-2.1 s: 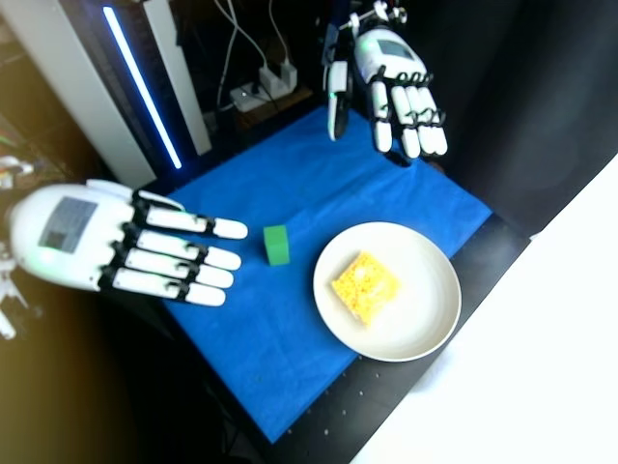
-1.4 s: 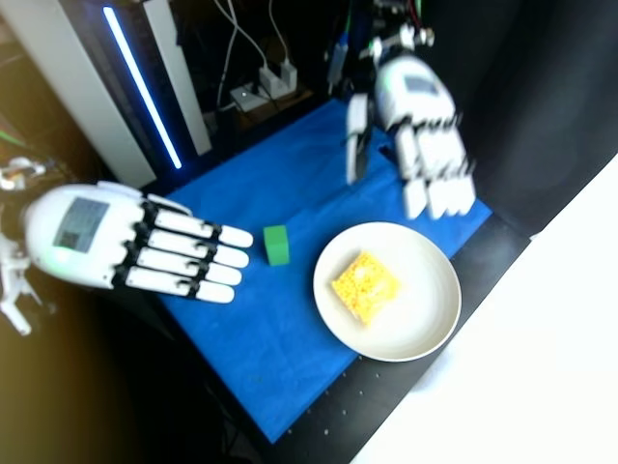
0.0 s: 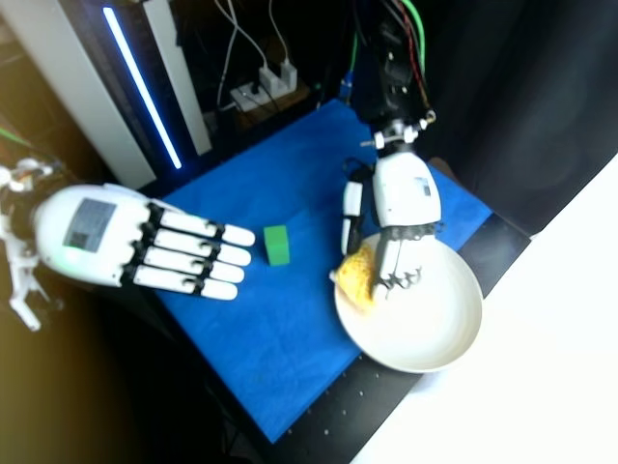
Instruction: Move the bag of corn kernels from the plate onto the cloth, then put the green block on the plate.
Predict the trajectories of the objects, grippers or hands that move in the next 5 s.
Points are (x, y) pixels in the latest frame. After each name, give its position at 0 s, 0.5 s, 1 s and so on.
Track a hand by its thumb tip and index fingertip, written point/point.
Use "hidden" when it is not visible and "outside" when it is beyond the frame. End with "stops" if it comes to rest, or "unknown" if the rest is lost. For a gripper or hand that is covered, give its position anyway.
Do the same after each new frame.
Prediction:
bag of yellow corn kernels: (360, 277) (358, 257) (364, 242) (371, 252) (379, 262) (383, 268) (382, 268) (375, 262) (372, 240) (367, 189) (317, 163)
white round plate: (408, 303) (397, 303) (395, 299) (395, 299) (395, 299) (395, 299) (395, 298) (393, 294) (387, 284) stops
right white robot hand: (347, 255)/(379, 298) (358, 228)/(379, 272) (359, 212)/(377, 255) (355, 220)/(385, 268) (351, 228)/(394, 280) (350, 233)/(400, 288) (357, 236)/(403, 288) (362, 242)/(395, 289) (363, 229)/(391, 267) (359, 175)/(388, 201) (309, 149)/(325, 177)

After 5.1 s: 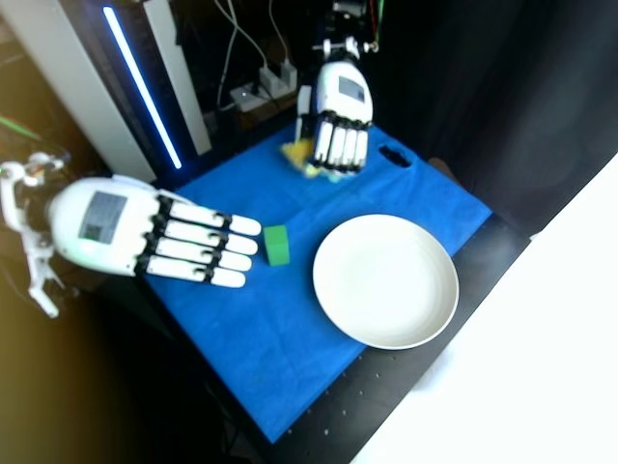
green block: (276, 245) (276, 245) (276, 245) hidden hidden (323, 246) (350, 272) (347, 287) stops
left white robot hand: (201, 211)/(260, 228) (195, 218)/(261, 235) (246, 219)/(290, 223) (269, 224)/(292, 218) (297, 217)/(325, 206) (327, 218)/(361, 203) (361, 247)/(402, 238) (348, 243)/(398, 247) (276, 213)/(337, 218) (204, 183)/(276, 189) (147, 160)/(227, 166)
right white robot hand: (298, 144)/(312, 172) (306, 120)/(369, 160) (323, 117)/(383, 147) (336, 118)/(398, 141) (333, 117)/(395, 141) (331, 116)/(392, 142) (328, 117)/(391, 147) (329, 116)/(394, 143) (340, 103)/(417, 122) (350, 91)/(439, 102) (359, 80)/(458, 85)

